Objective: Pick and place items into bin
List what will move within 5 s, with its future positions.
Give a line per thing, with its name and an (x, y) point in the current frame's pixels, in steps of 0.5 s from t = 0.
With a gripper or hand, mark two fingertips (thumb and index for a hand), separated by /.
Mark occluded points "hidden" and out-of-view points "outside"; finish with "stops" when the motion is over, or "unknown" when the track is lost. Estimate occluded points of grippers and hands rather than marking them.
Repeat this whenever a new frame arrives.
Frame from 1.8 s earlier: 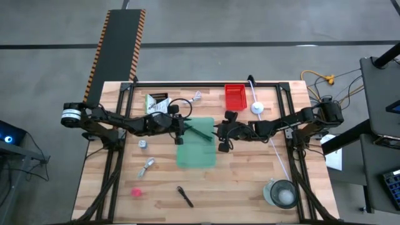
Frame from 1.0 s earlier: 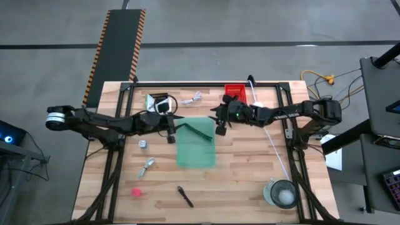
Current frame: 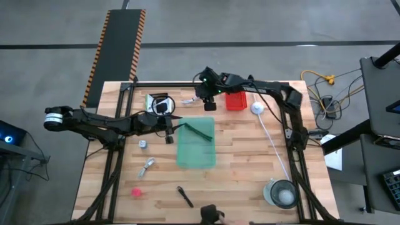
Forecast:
white coiled cable: (194, 98) (194, 98) (194, 98) (194, 98) (194, 98) (196, 97) (196, 94) (197, 93) (200, 100) (202, 106) (205, 111)
human hand: (224, 224)/(219, 216) (225, 218)/(216, 205) (223, 216)/(213, 202) (220, 217)/(209, 202) (221, 216)/(212, 202) (224, 216)/(216, 202) (228, 218)/(220, 206) (231, 221)/(222, 209) outside outside outside
robot's right gripper: (200, 99)/(200, 93) (201, 97)/(200, 94) (201, 99)/(200, 95) (200, 99)/(198, 96) (201, 100)/(199, 98) (205, 98)/(204, 97) (206, 94)/(206, 94) (202, 97)/(202, 97) (202, 104)/(202, 104) (205, 113)/(205, 113) (206, 117)/(206, 117)

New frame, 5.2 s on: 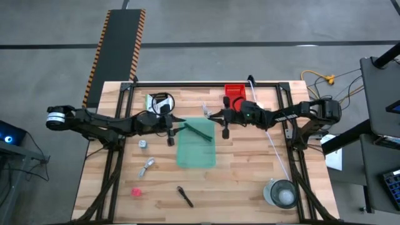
white coiled cable: (207, 112) (206, 114) (206, 119) (206, 124) (205, 126) (203, 126) (199, 128) (196, 132) (193, 136) (193, 141) (199, 147)
robot's left gripper: (186, 120)/(187, 126) (192, 119)/(193, 125) (195, 116)/(197, 126) (203, 119)/(204, 129) (204, 121)/(205, 127) (205, 126)/(205, 127) (202, 128)/(202, 128) (195, 135)/(195, 136) (191, 138)/(191, 139) (192, 136)/(191, 141) (192, 140)/(190, 146)
robot's right gripper: (207, 118)/(207, 118) (206, 120)/(206, 120) (206, 123)/(206, 123) (207, 131)/(207, 131) stops

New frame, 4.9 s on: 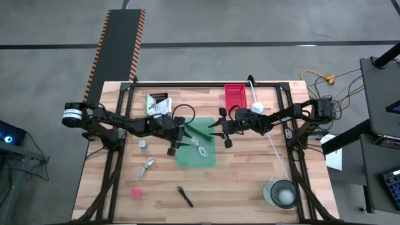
white bundled cable: (146, 167) (146, 167) (146, 167) (146, 167) (145, 167) (151, 164) (165, 156) (179, 148) (191, 141) (197, 136) (199, 134)
robot's left gripper: (192, 138)/(190, 144) (186, 147)/(185, 152) (164, 157)/(167, 160) (151, 162)/(156, 164) (146, 165)/(152, 168) (145, 166)/(149, 170) (154, 171)/(155, 172) (178, 156)/(178, 157) (193, 138)/(193, 139) (201, 132)/(201, 133) (204, 131)/(204, 132)
robot's right gripper: (208, 134)/(207, 128) (208, 133)/(207, 128) (207, 132)/(206, 128) (207, 133)/(206, 128) (207, 133)/(206, 128) (207, 132)/(206, 128) (207, 133)/(206, 128) (206, 131)/(206, 127) (204, 134)/(203, 126) (203, 135)/(202, 126) (202, 130)/(202, 121)

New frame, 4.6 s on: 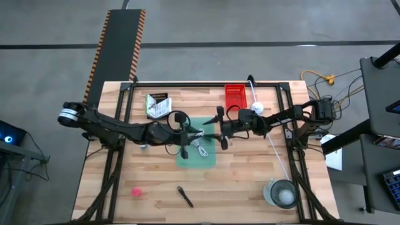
white bundled cable: (199, 134) (199, 134) (200, 133) (200, 133) (198, 134) (196, 131) (196, 133) (196, 141) (196, 146) (196, 152) (195, 159)
robot's left gripper: (202, 132)/(202, 133) (204, 131)/(204, 132) (204, 130)/(204, 132) (204, 130)/(204, 133) (199, 129)/(200, 139) (192, 130)/(192, 141) (184, 130)/(184, 141) (178, 131)/(177, 141) (175, 129)/(175, 139) stops
robot's right gripper: (203, 134)/(202, 125) (202, 130)/(202, 121) (202, 129)/(202, 125) (202, 128)/(202, 128) (202, 129)/(202, 129) (201, 132)/(201, 132) (204, 137)/(204, 137) (203, 144)/(203, 144) (203, 150)/(203, 150) (201, 158)/(201, 158) (202, 159)/(202, 156)

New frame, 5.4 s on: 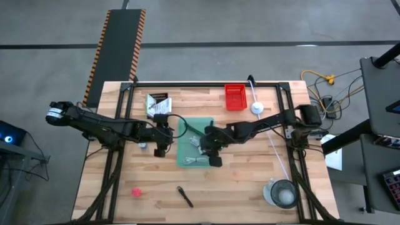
long black bundled cable: (198, 132) (198, 132) (198, 132) (198, 132) (198, 132) (198, 132) (198, 132) (201, 134) (204, 137) stops
robot's left gripper: (174, 130)/(173, 140) (173, 132)/(173, 142) (183, 141)/(181, 150) (192, 155)/(188, 165) (191, 165)/(188, 175) (195, 174)/(191, 184) (191, 184)/(187, 195) (188, 189)/(184, 199) (185, 191)/(181, 201) (185, 193)/(180, 203) (184, 187)/(181, 197)
robot's right gripper: (201, 154)/(201, 150) (214, 141)/(213, 139) (236, 134)/(236, 132) (241, 132)/(241, 130) (240, 132)/(240, 130) (238, 133)/(238, 131) stops

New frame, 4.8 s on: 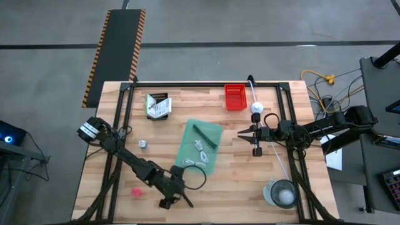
short black bundled cable: (185, 196) (189, 186) (193, 176) (197, 166) (199, 142) (199, 134) (198, 131) (196, 132) stops
robot's left gripper: (185, 190)/(181, 200) (183, 189)/(181, 194) (182, 195)/(182, 196) (191, 166)/(191, 166) (195, 143)/(196, 144) (193, 135)/(194, 136) (193, 136)/(194, 137) (191, 136)/(192, 137) (190, 138)/(194, 142) (189, 151)/(190, 159) (183, 153)/(183, 163)

